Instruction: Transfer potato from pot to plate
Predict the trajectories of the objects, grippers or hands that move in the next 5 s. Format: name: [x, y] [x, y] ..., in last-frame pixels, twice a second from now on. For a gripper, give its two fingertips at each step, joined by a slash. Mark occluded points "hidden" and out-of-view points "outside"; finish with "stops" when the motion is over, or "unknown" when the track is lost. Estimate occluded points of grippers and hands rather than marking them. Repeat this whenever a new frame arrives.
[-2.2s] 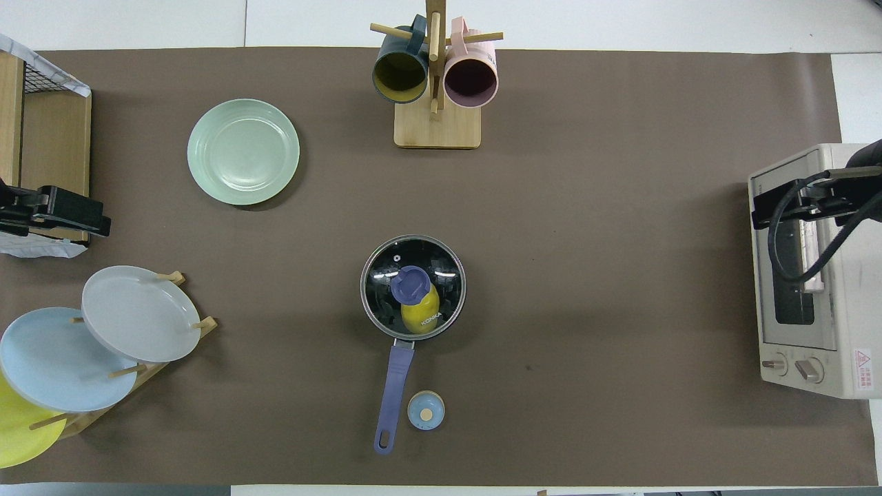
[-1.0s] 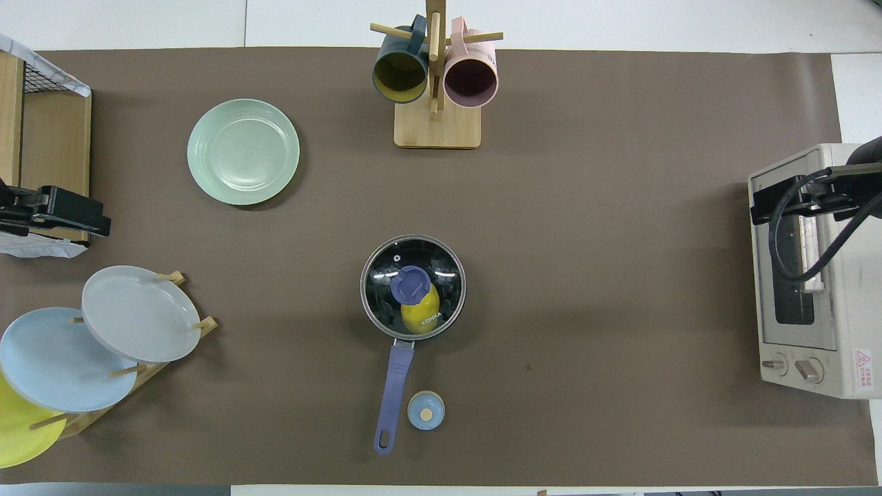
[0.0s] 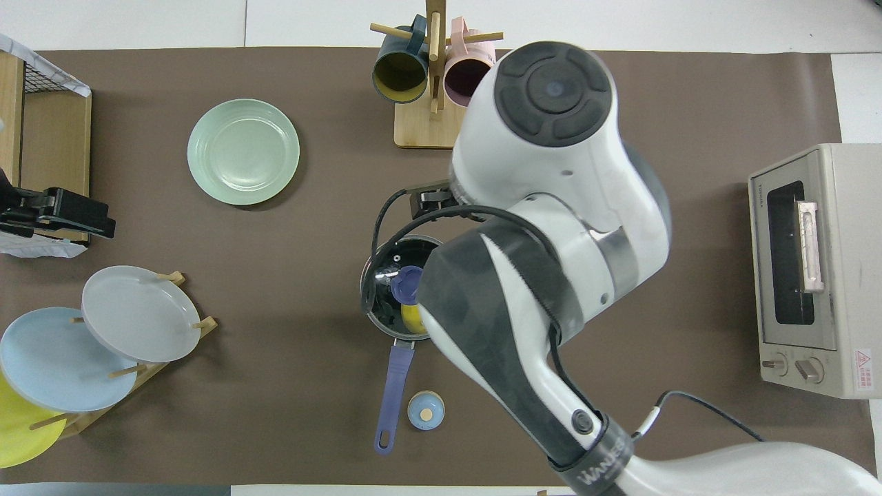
glass lid with blue knob: [412, 288] [412, 288] [412, 288] [412, 288] [413, 286] [458, 252] [572, 202] [639, 223] [644, 235] [648, 242] [648, 242]
robot's left gripper: [104, 227]/[27, 227] [103, 227]/[26, 227] [103, 225]/[26, 226] [102, 224]/[25, 225] [102, 220]/[25, 220] [109, 216]/[31, 217] [311, 237]/[242, 243] [428, 273]/[374, 279] [436, 283]/[385, 290] [433, 287]/[384, 294] [437, 293]/[388, 299]
robot's right gripper: [500, 204]/[435, 212] [442, 238]/[384, 248] [433, 265]/[378, 278] [435, 275]/[383, 290] [427, 277]/[391, 287] [461, 241]/[422, 250] [605, 183]/[568, 194] [660, 210]/[627, 221] [667, 230]/[635, 241] [680, 222]/[632, 236] [774, 197]/[707, 204]

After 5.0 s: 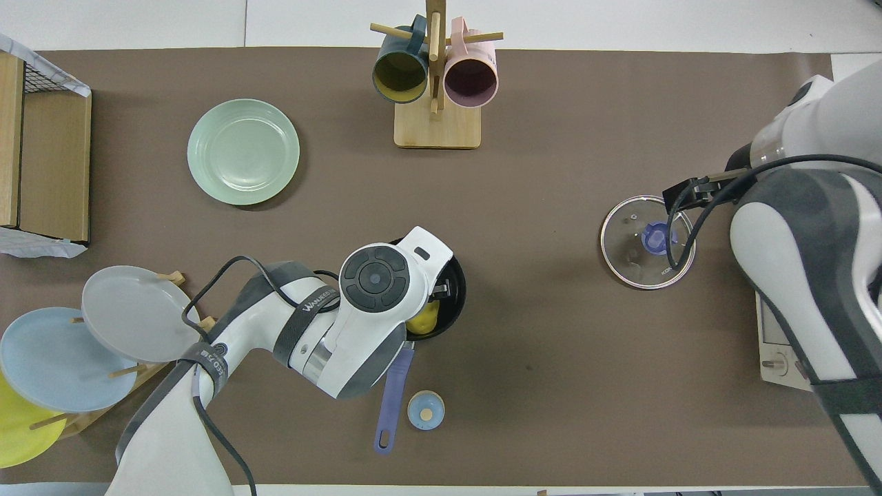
yellow potato: [420, 307] [417, 307] [406, 297] [341, 250] [229, 187] [235, 176] [241, 164] [245, 154] stops
robot's left gripper: [437, 293]/[389, 299] [429, 295]/[397, 299] [424, 286]/[392, 291] [358, 229]/[319, 239] [230, 157]/[192, 162] [254, 141]/[223, 142] [259, 146]/[220, 145] [198, 122]/[138, 123] [113, 179]/[38, 182] [128, 223]/[56, 226] [116, 219]/[42, 222]
robot's right gripper: [780, 199]/[713, 206] [825, 213]/[754, 217] [842, 225]/[768, 231] [847, 221]/[773, 226] [851, 223]/[777, 226] [849, 222]/[776, 225] [850, 222]/[776, 225] [843, 220]/[770, 225] [831, 218]/[758, 224] stops

